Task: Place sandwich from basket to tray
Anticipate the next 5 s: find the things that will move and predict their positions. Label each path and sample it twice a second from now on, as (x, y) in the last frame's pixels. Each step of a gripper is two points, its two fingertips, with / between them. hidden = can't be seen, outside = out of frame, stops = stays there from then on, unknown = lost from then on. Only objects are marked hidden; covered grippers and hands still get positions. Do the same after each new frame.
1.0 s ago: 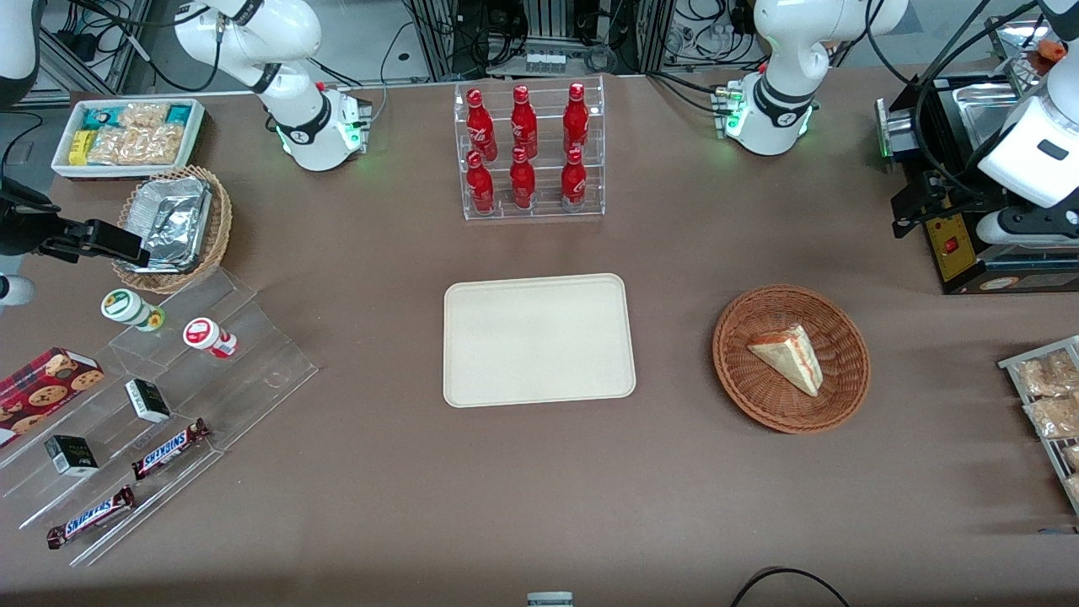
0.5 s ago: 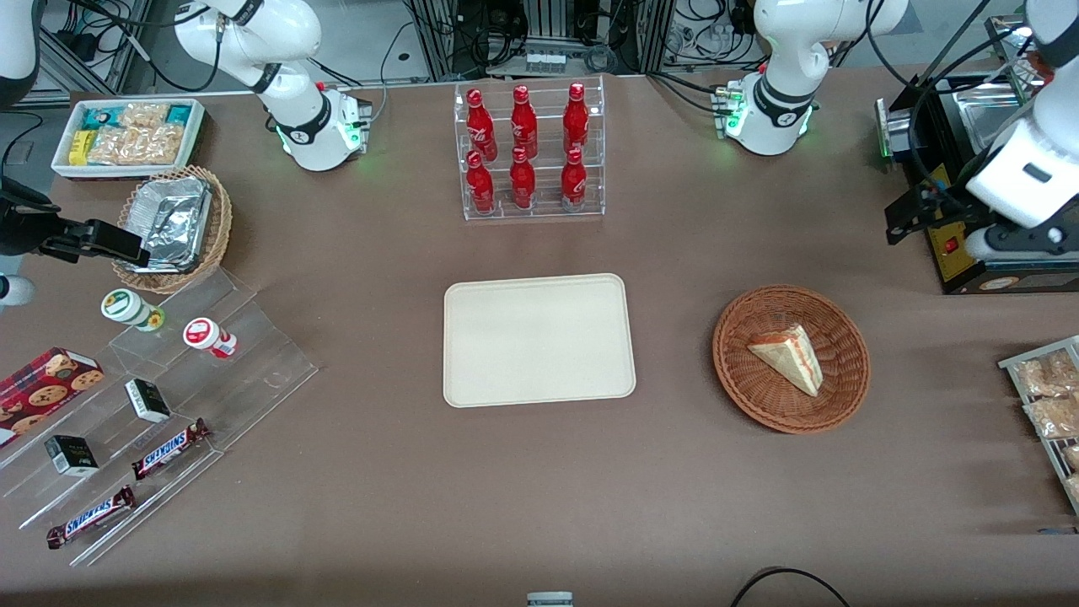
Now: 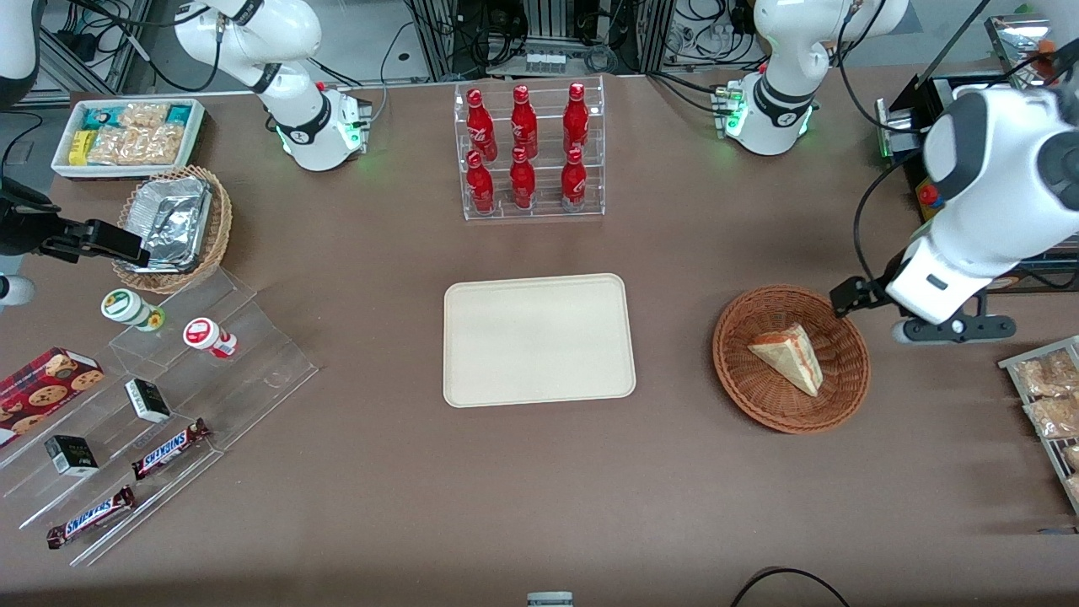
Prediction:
triangular sandwich: (791, 357) (791, 357) (791, 357) (791, 357) (791, 357) (792, 359) (794, 363) (790, 358) (695, 353) (599, 347) (547, 337)
gripper: (840, 312)/(899, 309) (811, 340)/(856, 321) (802, 340)/(838, 315) (783, 352)/(814, 326) (772, 350)/(803, 324) (775, 351)/(798, 332) (785, 352)/(793, 345) (796, 338)/(802, 334) (691, 328)/(700, 325) (587, 323)/(595, 322) (541, 313)/(548, 313)

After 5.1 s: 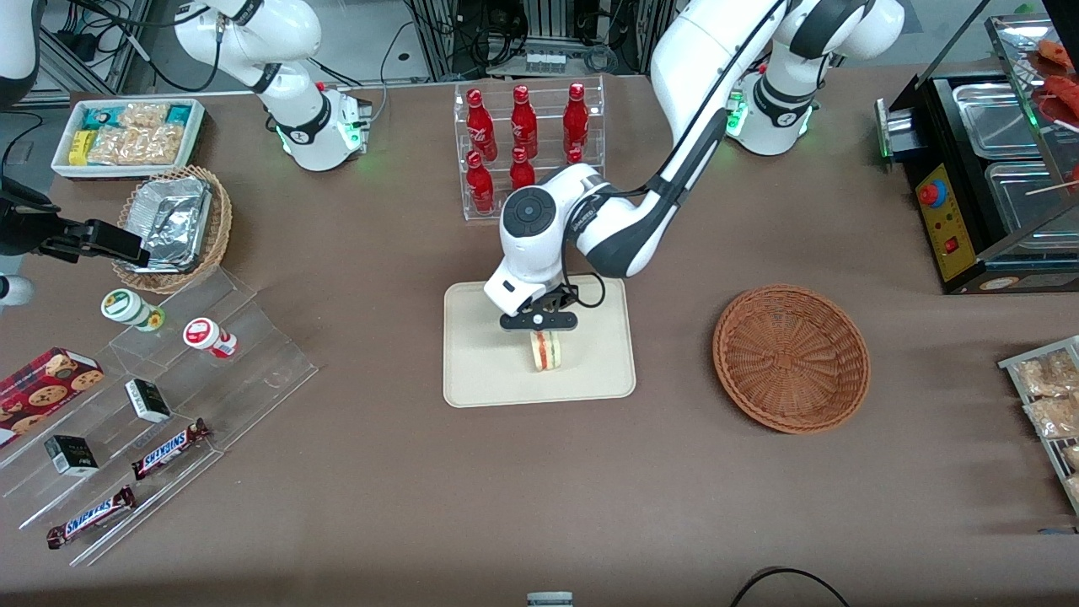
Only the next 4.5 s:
gripper: (540, 313)/(548, 312) (536, 313)/(543, 313) (531, 311)/(544, 311) (512, 314)/(554, 312) (557, 315)/(610, 300) (697, 296)/(758, 277) (823, 261)/(890, 250) (883, 204)/(954, 201) (883, 240)/(954, 238) (897, 215)/(970, 214)

